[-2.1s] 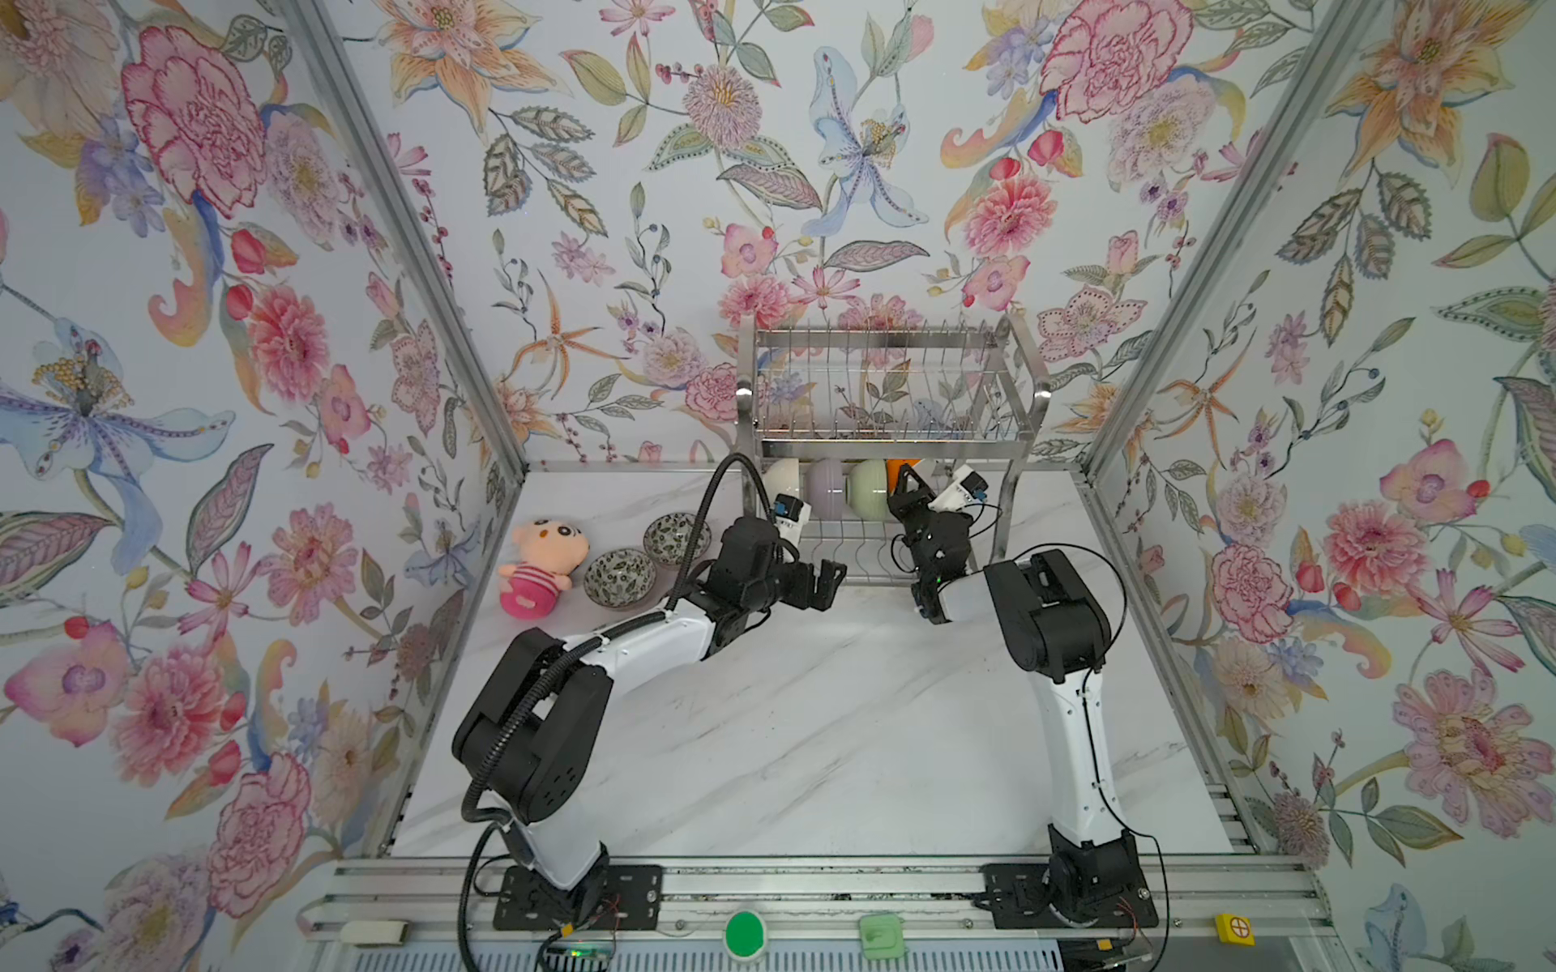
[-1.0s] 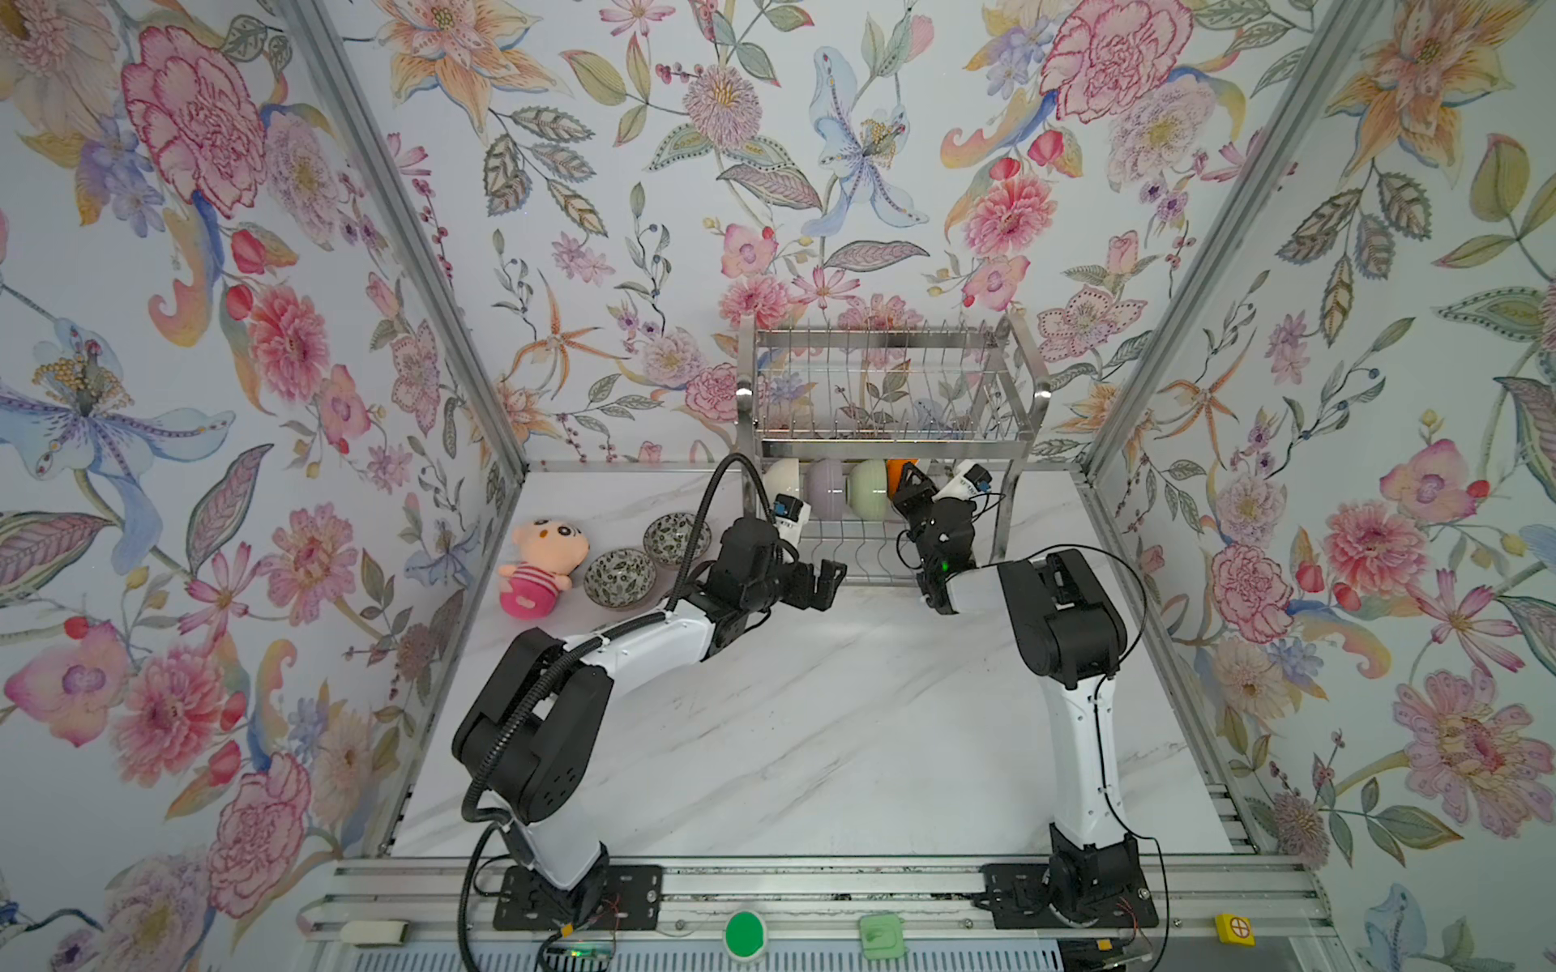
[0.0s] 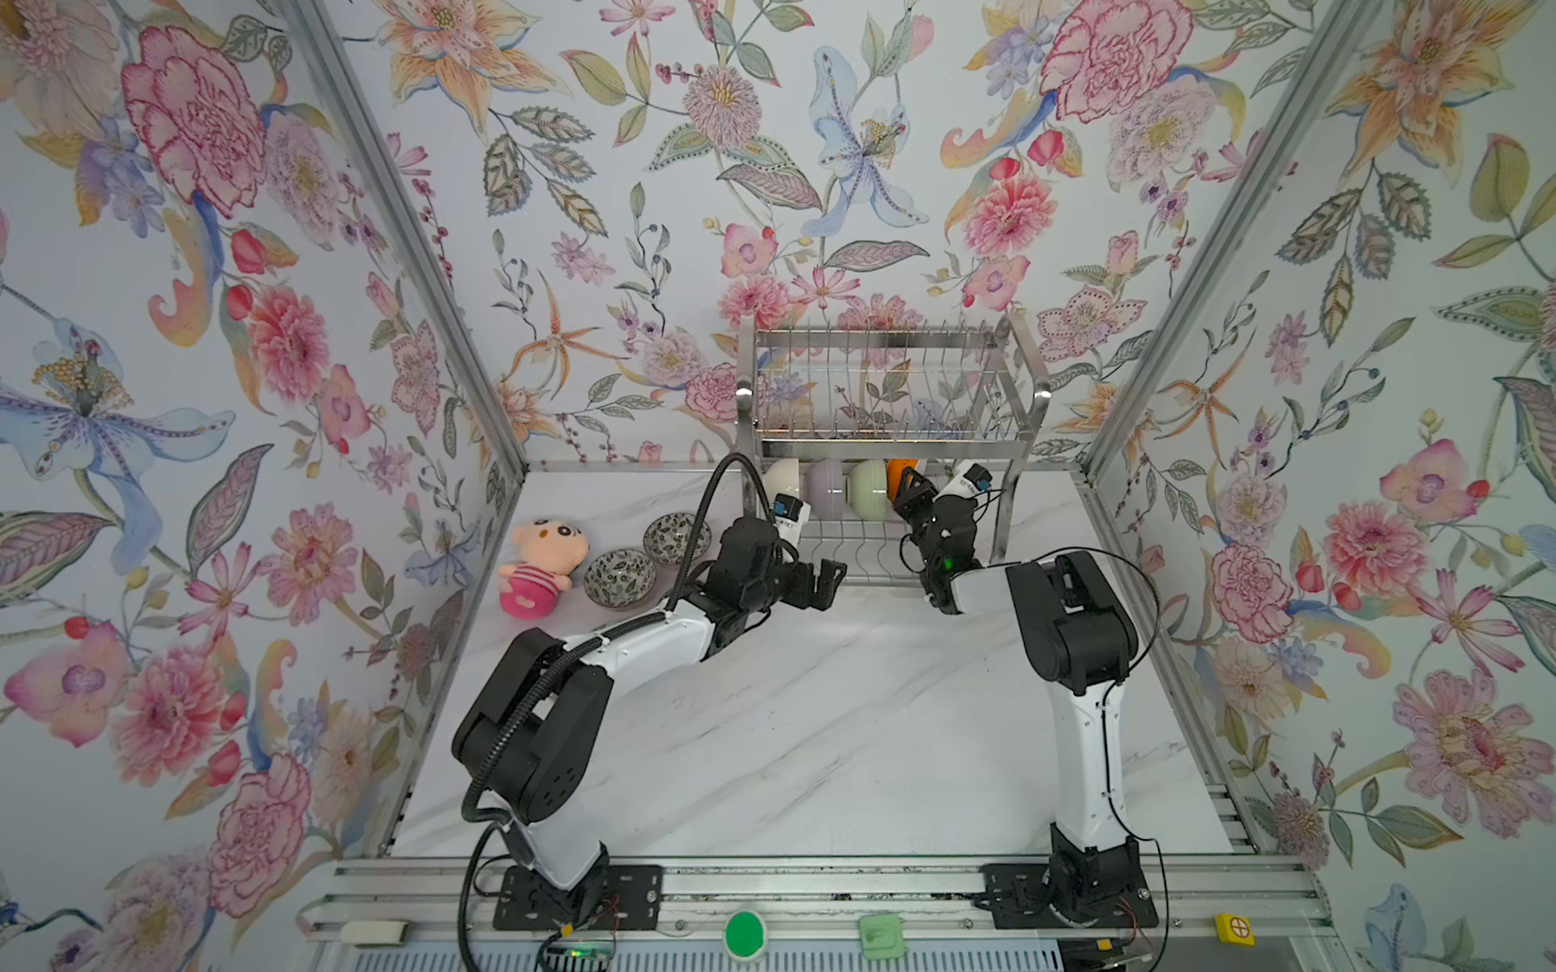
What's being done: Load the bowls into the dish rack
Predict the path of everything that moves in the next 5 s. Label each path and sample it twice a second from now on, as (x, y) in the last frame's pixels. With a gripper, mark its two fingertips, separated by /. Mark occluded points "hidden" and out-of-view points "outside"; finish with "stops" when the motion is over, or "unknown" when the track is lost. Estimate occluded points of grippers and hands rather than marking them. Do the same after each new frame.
robot's left gripper: (793, 553)/(844, 568) (793, 553)/(844, 568) (793, 553)/(844, 568) (792, 555)/(843, 569) (790, 556)/(841, 570) (781, 559)/(834, 574) (774, 571)/(828, 584) (738, 573)/(797, 585) (678, 607)/(740, 613) (676, 618)/(737, 624) (691, 624)/(737, 632)
robot's right gripper: (907, 470)/(913, 476) (907, 472)/(915, 481) (908, 477)/(918, 488) (912, 482)/(925, 496) (907, 483)/(922, 498) (903, 496)/(919, 512) (879, 516)/(898, 530) (845, 543)/(874, 550) (815, 572)/(871, 561) (818, 588)/(874, 570) (832, 590)/(888, 570)

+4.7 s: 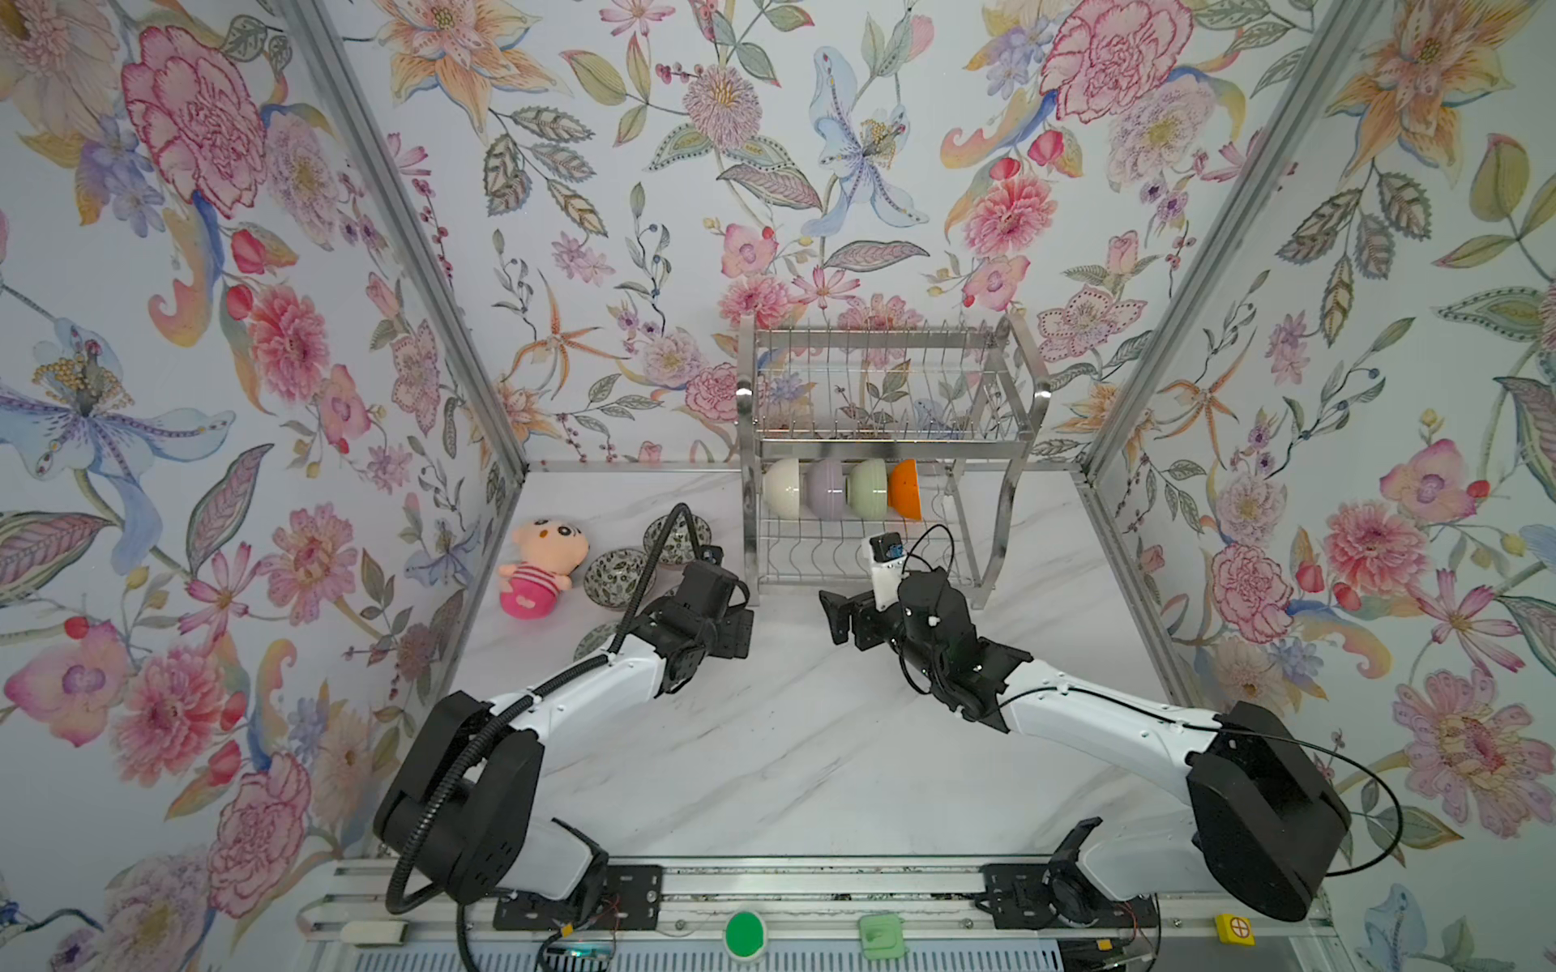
pink bowl with black patterned interior: hidden (695, 605) (695, 605) hidden hidden hidden (837, 633) hidden hidden hidden (844, 600)
robot's left gripper: (685, 615)/(741, 623) (699, 630)/(732, 636) (718, 630)/(722, 631) (766, 650)/(769, 651) (860, 660)/(863, 663) (859, 650)/(878, 661) (771, 592)/(826, 608) (697, 635)/(745, 630) stops
robot's right gripper: (822, 594)/(878, 574) (832, 591)/(889, 571) (835, 592)/(892, 573) (854, 585)/(912, 571) (898, 570)/(958, 571) (931, 566)/(990, 577) (919, 572)/(978, 581) (801, 627)/(853, 609) (790, 643)/(816, 630) (804, 639)/(808, 638) (821, 618)/(824, 617)

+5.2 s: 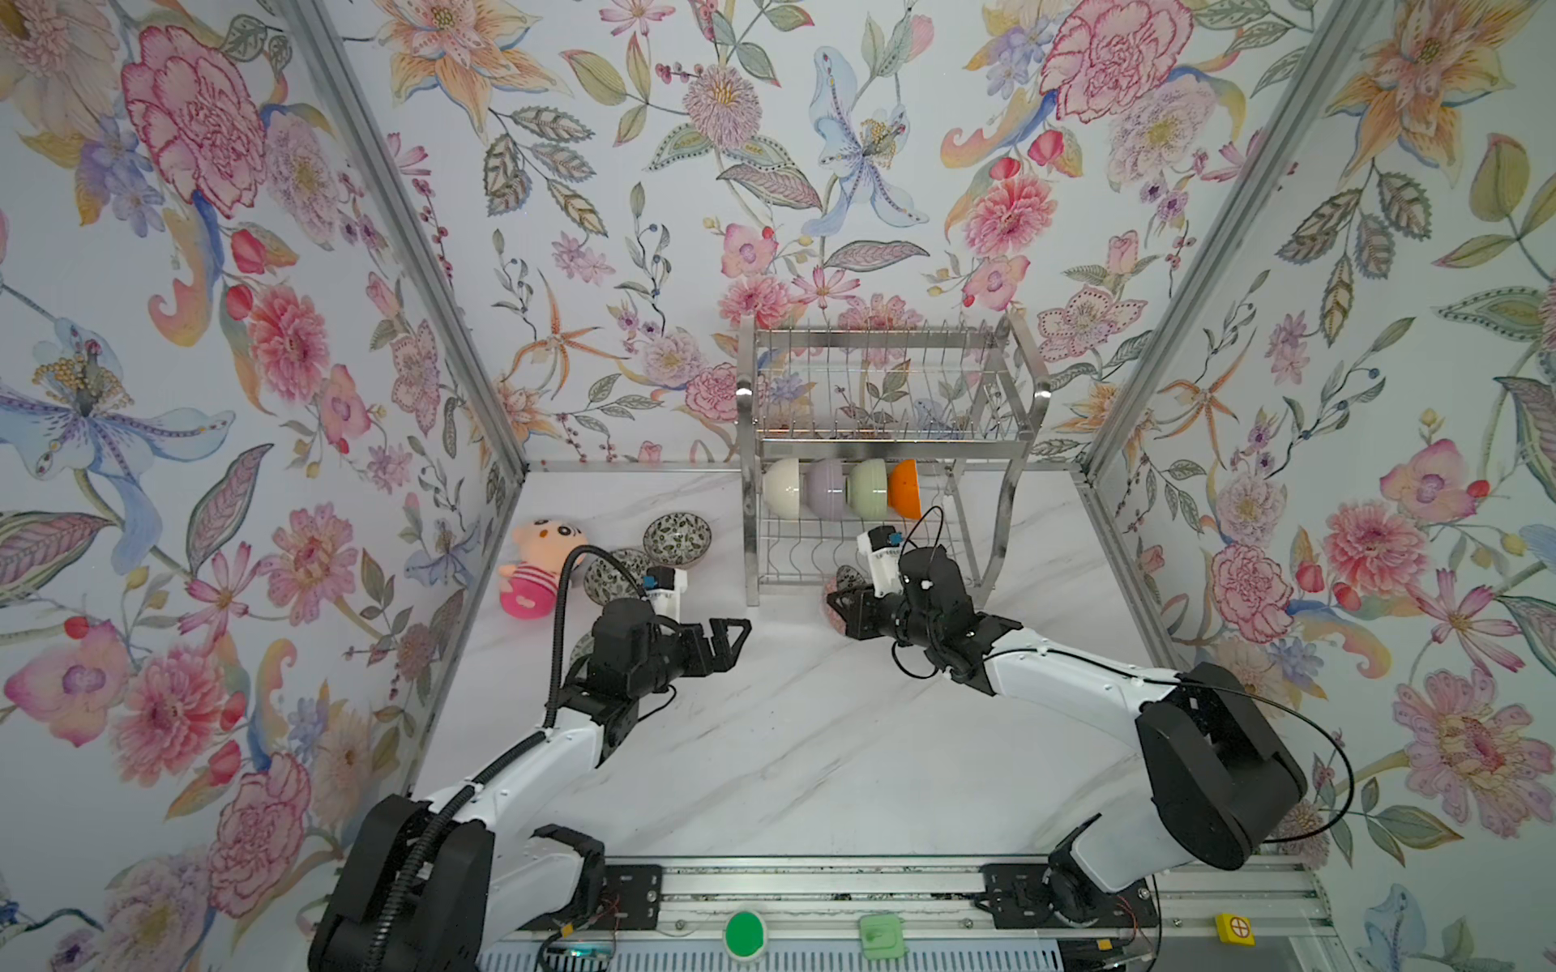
pink bowl with black patterned interior: (844, 600) (823, 568) (815, 544) (800, 532) (783, 539) stops
robot's left gripper: (704, 629)/(749, 625) (735, 623)/(781, 623) (761, 603)/(811, 608) (743, 609)/(800, 623) (729, 608)/(787, 625) (728, 609)/(786, 626) (727, 611)/(785, 628) (725, 612)/(784, 629) (715, 608)/(776, 625) (647, 597)/(713, 603) (604, 635)/(667, 626)
robot's right gripper: (828, 599)/(831, 598) (815, 557)/(817, 557) (814, 535)/(815, 535) (800, 522)/(801, 522) (780, 529)/(781, 530) (782, 528)/(783, 529) (788, 528)/(789, 529) (785, 528)/(789, 532) (794, 518)/(800, 523) (811, 539)/(829, 544) (763, 627)/(802, 592)

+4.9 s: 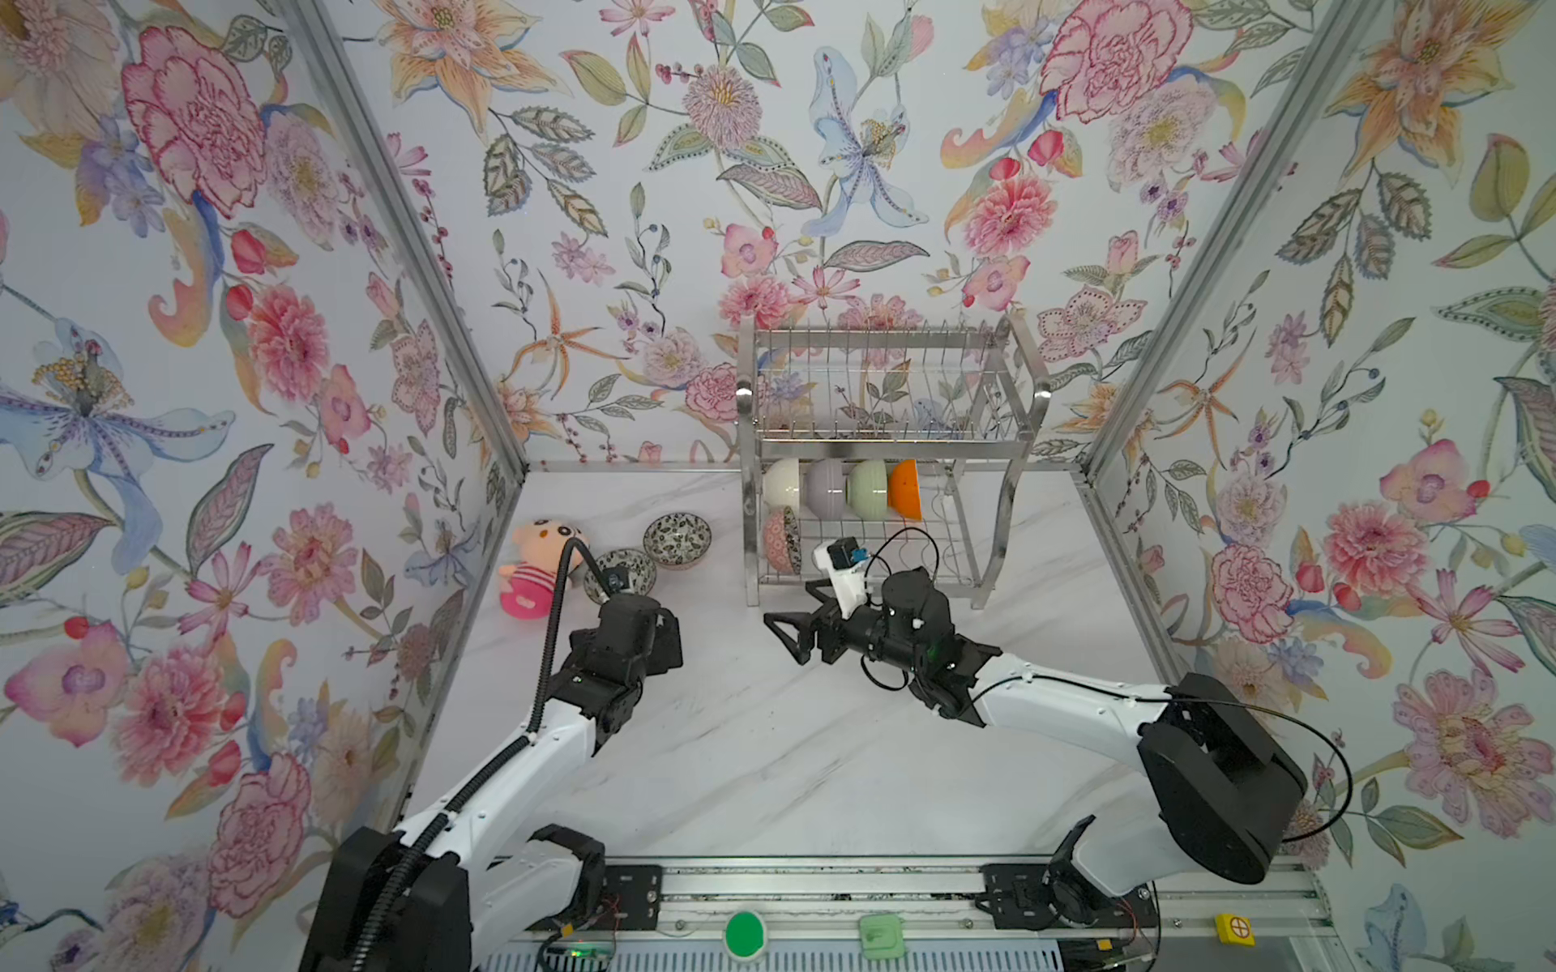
gray-green patterned bowl: hidden (610, 654) (610, 654) (612, 645) hidden hidden hidden hidden (832, 644) (832, 644) hidden
robot's left gripper: (601, 636)/(666, 627) (614, 648)/(662, 640) (623, 653)/(658, 647) (644, 650)/(649, 649) (697, 649)/(700, 649) (805, 657)/(808, 658) (848, 654)/(856, 657) (836, 640)/(863, 650) (722, 605)/(775, 608) (702, 655)/(741, 645) (705, 652)/(741, 641)
robot's right gripper: (767, 616)/(807, 586) (764, 666)/(800, 615) (776, 660)/(814, 612) (785, 650)/(824, 605) (810, 629)/(853, 593) (885, 592)/(936, 568) (913, 591)/(965, 580) (912, 597)/(963, 586) (860, 604)/(912, 589) (786, 639)/(830, 618) (779, 661)/(806, 646)

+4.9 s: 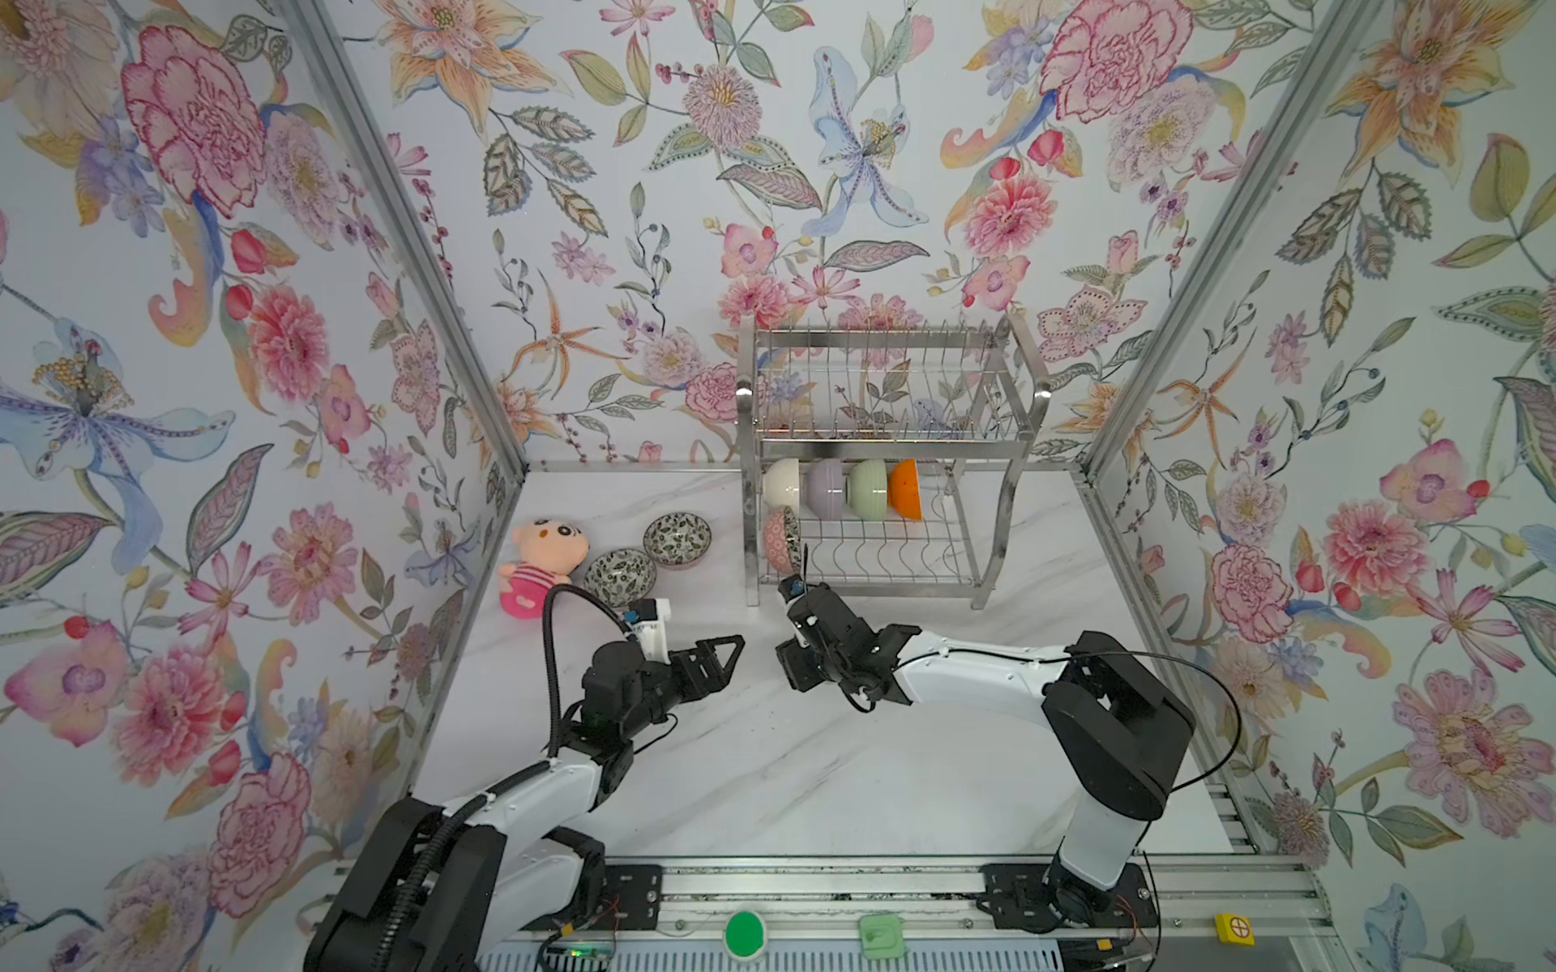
robot's left gripper: (705, 652)/(741, 641) (705, 653)/(741, 642) (710, 647)/(750, 639) (737, 628)/(786, 629) (766, 614)/(818, 619) stops
robot's right gripper: (778, 657)/(809, 640) (788, 660)/(796, 655) (811, 629)/(814, 628) (832, 571)/(834, 571) (837, 540)/(838, 540) (830, 523)/(831, 524) (827, 528)/(827, 529) stops

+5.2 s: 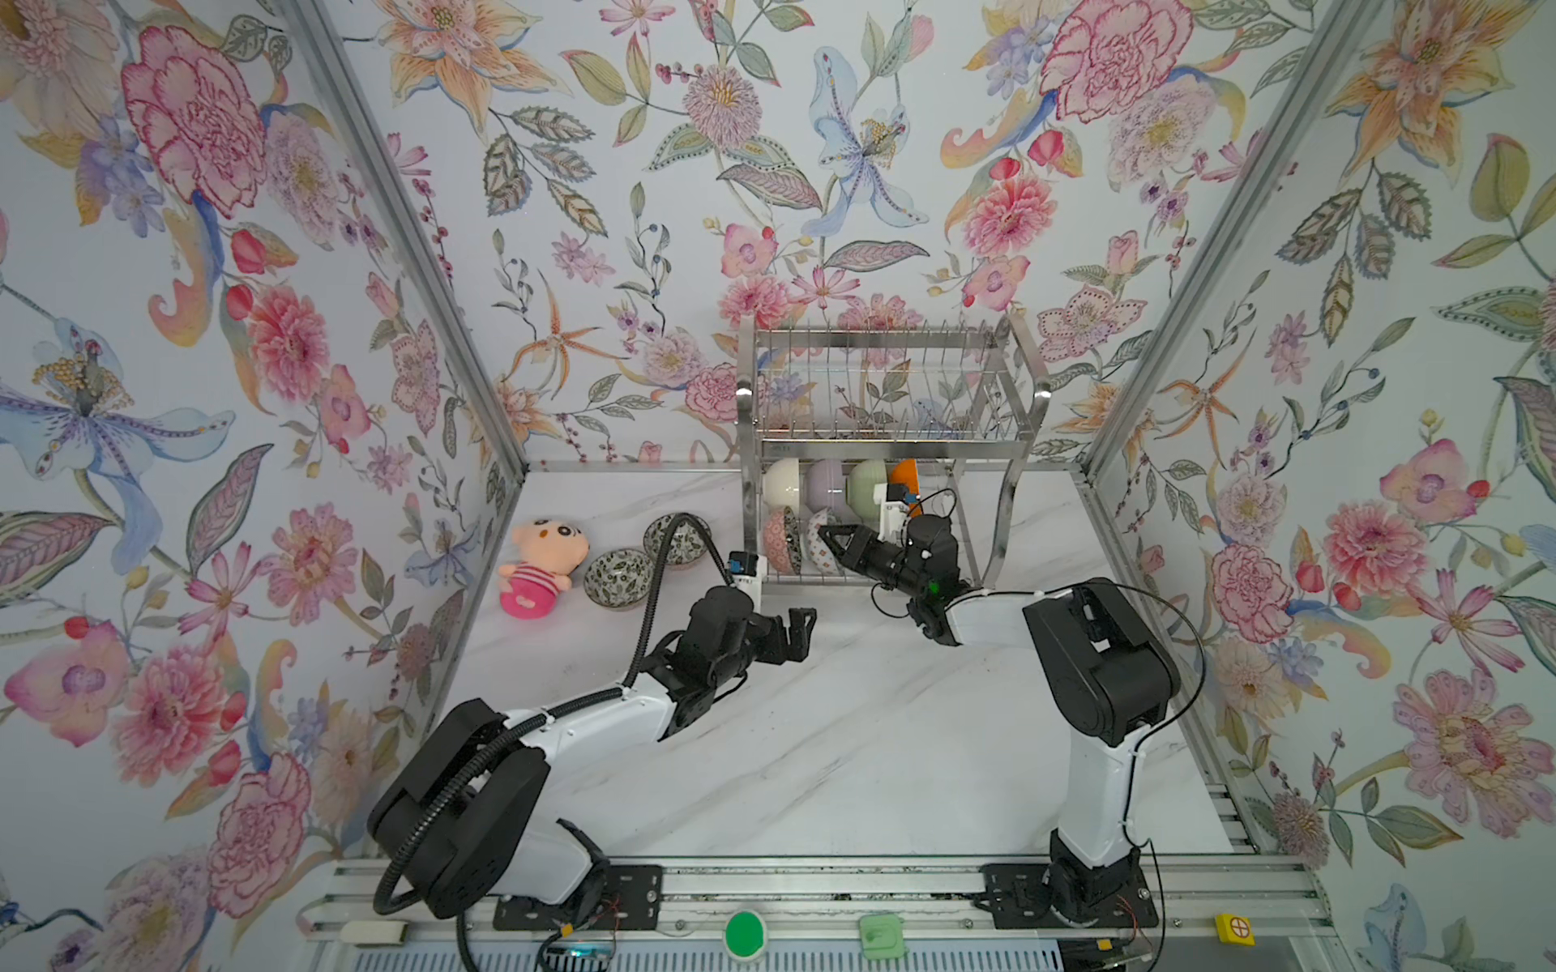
robot's left gripper: (762, 610)/(816, 615) (760, 611)/(814, 617) (715, 593)/(772, 595) (603, 590)/(660, 571) (563, 626)/(607, 589) (580, 622)/(618, 590) (598, 611)/(618, 596) (604, 606)/(608, 603) (603, 612)/(604, 611) (597, 606)/(621, 589) (609, 612)/(626, 598)
robot's right gripper: (818, 530)/(825, 533) (825, 521)/(833, 524) (832, 518)/(844, 521) (776, 568)/(820, 546) (723, 623)/(765, 570) (723, 634)/(764, 580) (731, 635)/(771, 582) (735, 631)/(776, 580) stops

